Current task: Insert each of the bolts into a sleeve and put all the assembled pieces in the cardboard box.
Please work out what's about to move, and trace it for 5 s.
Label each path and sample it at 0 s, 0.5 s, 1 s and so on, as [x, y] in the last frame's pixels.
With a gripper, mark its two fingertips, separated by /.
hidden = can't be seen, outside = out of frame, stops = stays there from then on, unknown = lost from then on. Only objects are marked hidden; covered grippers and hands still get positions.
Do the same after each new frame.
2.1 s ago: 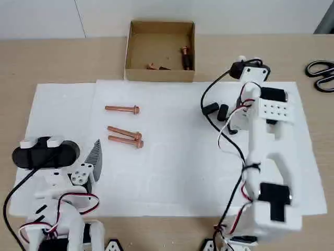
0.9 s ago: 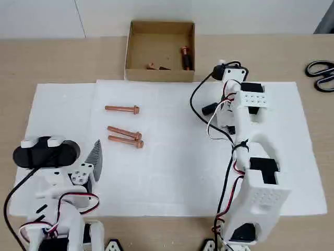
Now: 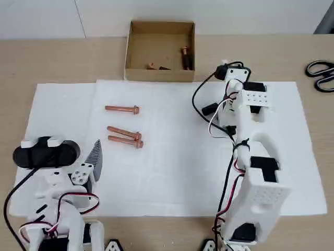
copper bolt: [123, 109] [123, 109] [123, 109] [123, 109] [123, 109] [123, 109] [124, 107] [125, 105] hidden hidden [93, 110]
left gripper: [71, 141]/[99, 139] [58, 146]/[89, 140] [32, 128]/[62, 129] [83, 104]/[102, 118] [110, 92]/[122, 106] [120, 98]/[126, 112] [123, 101]/[126, 109] [124, 102]/[126, 108] [116, 96]/[120, 101] [94, 99]/[101, 102] [90, 109]/[97, 110]
right gripper: [229, 109]/[239, 112] [233, 107]/[243, 109] [237, 110]/[247, 112] [237, 111]/[248, 112] [245, 112]/[256, 115] [244, 117]/[254, 119] [244, 117]/[254, 119] [244, 117]/[254, 119] [240, 117]/[250, 119] [222, 118]/[233, 117] [220, 119]/[231, 115]

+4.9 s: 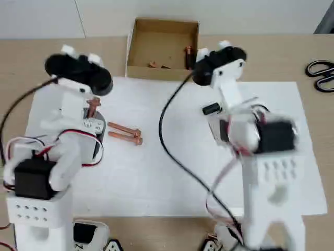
copper bolt: [92, 109] [99, 116] [98, 99] [128, 99] [147, 106] [151, 110] [153, 113] [154, 117] [156, 120] [156, 126] [157, 130]
left gripper: [88, 109]/[95, 110] [98, 110]/[105, 110] [94, 99]/[103, 99] [124, 99]/[133, 100] [144, 106]/[153, 107] [147, 109]/[157, 111] [149, 112]/[158, 113] [150, 116]/[159, 117] [151, 120]/[161, 121] [152, 126]/[161, 127] [153, 130]/[163, 131]
right gripper: [220, 119]/[231, 115] [220, 120]/[232, 116] [219, 134]/[231, 130] [198, 135]/[208, 131] [167, 147]/[177, 142] [161, 149]/[172, 143] [159, 149]/[170, 143] stops

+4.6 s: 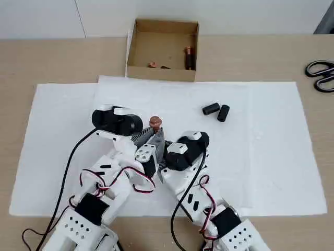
copper bolt: [156, 127] [157, 131] [159, 135] [161, 140] [161, 145] [165, 143] [190, 133] hidden hidden hidden hidden
black sleeve: [164, 146] [164, 146] [163, 146] [162, 146] [161, 149] [166, 147] [192, 133] [200, 80] hidden hidden hidden
left gripper: [152, 127]/[161, 128] [153, 131]/[163, 132] [155, 135]/[164, 136] [155, 139]/[168, 144] [154, 141]/[171, 152] [123, 136]/[149, 140] [80, 142]/[106, 144] stops
right gripper: [158, 149]/[169, 142] [158, 149]/[169, 142] [158, 149]/[169, 142] [157, 150]/[168, 142] [157, 150]/[168, 143] [159, 145]/[172, 140] [185, 131]/[197, 128] [193, 79]/[205, 76] [183, 35]/[193, 32] [176, 40]/[186, 38] [175, 51]/[184, 48]

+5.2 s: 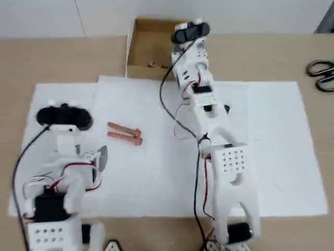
right gripper: [174, 47]/[190, 43] [175, 45]/[201, 40] [197, 59]/[223, 56] [218, 72]/[246, 72] [220, 82]/[246, 83] [217, 91]/[240, 93] [213, 99]/[235, 103] [210, 103]/[231, 108] [210, 106]/[229, 111] [215, 108]/[229, 112] [219, 110]/[229, 113]

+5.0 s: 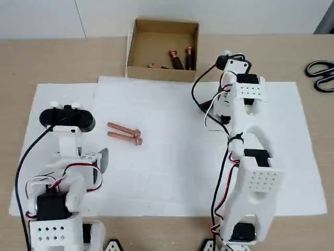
copper bolt: [125, 129] [125, 129] [125, 129] [125, 129] [125, 129] [127, 125] [129, 124] [131, 127] stops
copper bolt: [126, 138] [126, 138] [126, 138] [126, 138] [126, 138] [127, 132] [130, 126] [133, 125] stops
left gripper: [80, 146]/[107, 147] [89, 139]/[109, 148] [99, 132]/[111, 148] [111, 127]/[118, 146] [121, 125]/[125, 143] [125, 122]/[128, 136] [127, 120]/[133, 127] [129, 121]/[136, 123] stops
right gripper: [219, 110]/[229, 113] [225, 110]/[232, 116] [231, 110]/[235, 119] [233, 110]/[236, 120] [233, 110]/[236, 120] [233, 110]/[236, 120] [231, 110]/[235, 120] stops

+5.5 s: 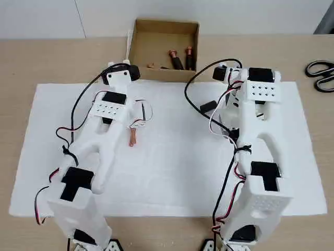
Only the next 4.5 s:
copper bolt: [131, 129] [126, 131] [113, 136] [113, 136] [110, 132] [103, 117] [107, 102] [144, 96] [169, 99] [178, 102]
black sleeve: hidden hidden hidden hidden hidden hidden [237, 130] hidden [193, 139] [189, 141]
left gripper: [128, 121]/[135, 121] [124, 122]/[130, 123] [111, 128]/[117, 128] [111, 127]/[117, 127] [106, 121]/[113, 122] [100, 111]/[107, 111] [104, 100]/[113, 100] [140, 93]/[150, 93] [165, 97]/[175, 98] [174, 100]/[185, 101]
right gripper: [229, 110]/[233, 120] [229, 110]/[233, 120] [223, 111]/[227, 121] [222, 113]/[225, 122] [222, 113]/[225, 122] [228, 124]/[237, 126] [230, 132]/[243, 130] [217, 132]/[229, 129] [197, 137]/[209, 134] [183, 142]/[194, 138]

